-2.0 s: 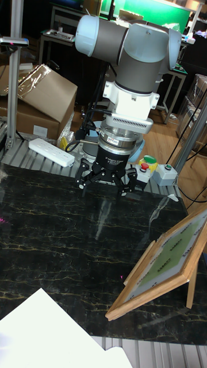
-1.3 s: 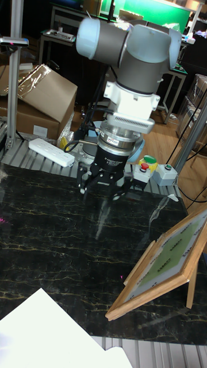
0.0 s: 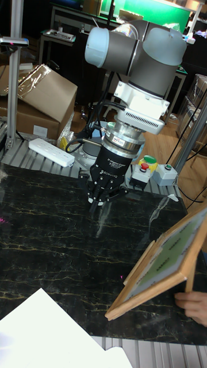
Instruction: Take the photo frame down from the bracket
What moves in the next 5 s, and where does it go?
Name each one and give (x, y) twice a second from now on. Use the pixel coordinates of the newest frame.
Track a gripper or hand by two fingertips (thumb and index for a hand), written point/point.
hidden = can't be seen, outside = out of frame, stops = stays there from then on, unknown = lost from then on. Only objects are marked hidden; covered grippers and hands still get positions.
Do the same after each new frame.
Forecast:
wooden photo frame: (168, 257) (168, 257) (170, 258) (170, 259) (169, 257) (159, 247) (149, 238) (147, 237) stops
small wooden easel: (168, 267) (169, 268) (170, 269) (171, 270) (169, 268) (160, 261) (151, 254) (150, 252) stops
black two-finger gripper: (90, 212)/(93, 213) (90, 212)/(93, 213) (89, 212)/(92, 213) (89, 213)/(92, 214) (88, 213)/(91, 213) (89, 211)/(92, 212) (89, 210)/(92, 211) (87, 214)/(90, 215) (85, 217)/(88, 218) (83, 220)/(86, 220) (81, 222)/(84, 223)
hand on the left: (186, 292)/(175, 296) (184, 285)/(173, 289) (183, 277)/(170, 281) (181, 270)/(168, 275) (166, 269)/(153, 274) (156, 262)/(143, 268) (146, 254)/(132, 261) (144, 253)/(130, 260) stops

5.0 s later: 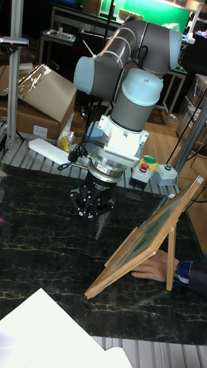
wooden photo frame: (146, 236) (146, 236) (146, 236) (146, 236) (146, 236) (146, 236) (147, 236) (147, 235) (147, 235) (147, 235) (140, 232)
small wooden easel: (149, 251) (149, 251) (149, 251) (149, 251) (149, 251) (149, 251) (149, 251) (148, 250) (148, 250) (148, 250) (144, 247)
black two-finger gripper: (81, 222)/(84, 223) (80, 220)/(83, 221) (80, 217)/(82, 218) (80, 221)/(83, 222) (81, 227)/(84, 228) (84, 228)/(87, 229) (98, 214)/(102, 215) (113, 199)/(116, 200) (117, 193)/(121, 194) (120, 188)/(123, 189) (132, 178)/(136, 180)
hand on the left: (143, 252)/(129, 260) (143, 252)/(129, 260) (143, 252)/(129, 260) (143, 252)/(129, 260) (143, 252)/(129, 260) (143, 252)/(129, 260) (144, 253)/(130, 260) (145, 253)/(131, 261) (156, 241)/(142, 252) (176, 222)/(161, 237) (171, 215)/(157, 231)
hand on the right: outside outside outside outside outside outside outside (184, 213)/(186, 200) (169, 218)/(167, 207) (145, 228)/(136, 219) (139, 227)/(130, 218)

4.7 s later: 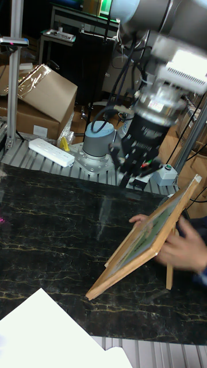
wooden photo frame: (147, 235) (135, 230) (106, 214) (61, 187) (55, 178) (49, 171) stops
small wooden easel: (148, 250) (141, 244) (116, 228) (75, 203) (66, 196) (60, 190) stops
black two-finger gripper: (120, 187)/(124, 188) (141, 173)/(144, 174) (151, 163)/(160, 167) (148, 162)/(167, 170) (129, 161)/(145, 166) (113, 160)/(127, 162) (114, 156)/(125, 154) (114, 151)/(123, 147) (107, 147)/(113, 142) (90, 144)/(91, 136) (80, 147)/(77, 136)
hand on the left: (180, 218)/(164, 234) (165, 213)/(152, 228) (135, 198)/(123, 213) (91, 176)/(81, 190) (102, 206)/(90, 217) (111, 230)/(98, 239) (128, 234)/(118, 240) (145, 237)/(138, 241) (152, 239)/(145, 242) stops
hand on the right: (140, 230)/(129, 221) (139, 226)/(130, 216) (140, 224)/(131, 215) (142, 225)/(133, 220) (141, 228)/(133, 223) (140, 230)/(132, 226) (140, 232)/(132, 230) (140, 233)/(133, 234) (139, 234)/(133, 236) (134, 230)/(128, 231) (109, 212)/(103, 208)

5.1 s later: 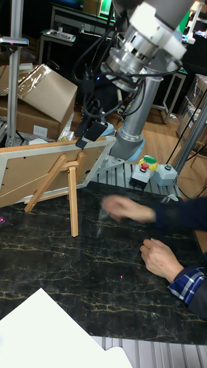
small wooden easel: (60, 190) (57, 193) (54, 196) (52, 197) stops
black two-finger gripper: (80, 147)/(77, 136) (79, 152)/(76, 139) (79, 156)/(75, 142) (81, 158)/(77, 145) (81, 158)/(80, 146) (76, 155)/(76, 146) (72, 152)/(73, 147) (68, 154)/(69, 146) (64, 156)/(66, 145) (63, 157)/(64, 146) (64, 158)/(66, 150)
hand on the right: (109, 212)/(103, 208) (85, 223)/(77, 217) (61, 235)/(51, 226) (90, 239)/(83, 236) (131, 239)/(128, 242) (143, 236)/(141, 239) (153, 233)/(151, 237) stops

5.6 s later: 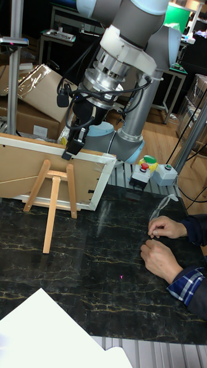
wooden photo frame: (48, 173) (49, 171) (53, 164) (57, 155) (63, 151) (74, 148) (83, 146) (114, 165) (145, 184) (147, 188) (149, 193)
black two-finger gripper: (66, 158)/(67, 154) (66, 155)/(67, 150) (65, 146)/(67, 142) (65, 136)/(67, 132) (68, 131)/(70, 127) (75, 127)/(79, 124) (81, 124)/(85, 122) (110, 138)/(115, 136) (138, 152)/(145, 151) (143, 155)/(149, 154) (148, 159)/(155, 159)
hand on the left: (153, 240)/(147, 243) (153, 240)/(147, 243) (153, 240)/(147, 243) (153, 240)/(147, 243) (153, 240)/(147, 243) (153, 240)/(147, 243) (153, 240)/(147, 243) (158, 241)/(151, 244) (163, 242)/(156, 246) outside outside
hand on the right: (153, 233)/(151, 237) (153, 233)/(151, 237) (153, 233)/(151, 237) (153, 233)/(151, 237) (153, 233)/(151, 237) (153, 233)/(151, 237) (153, 233)/(151, 237) (166, 233)/(164, 234) (179, 232)/(177, 231) (182, 230)/(180, 231) (185, 227)/(183, 232)

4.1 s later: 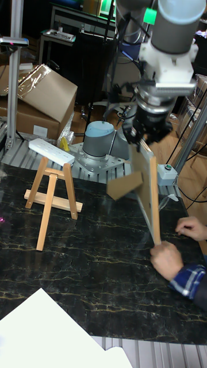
wooden photo frame: (145, 184) (147, 189) (150, 194) (152, 197) (145, 195) (137, 192) (134, 192) (136, 194) (137, 196) (140, 198) (142, 199)
black two-finger gripper: (138, 152)/(145, 151) (144, 156)/(151, 155) (150, 160)/(157, 160) (154, 163)/(161, 163) (147, 160)/(155, 161) (141, 158)/(148, 159) (137, 158)/(145, 159) (139, 160)/(146, 161) (141, 162)/(148, 163) (143, 164)/(150, 164) (146, 165)/(153, 166)
hand on the right: (179, 232)/(177, 231) (182, 229)/(180, 231) (186, 226)/(184, 232) (188, 224)/(187, 232) (188, 224)/(187, 232) stops

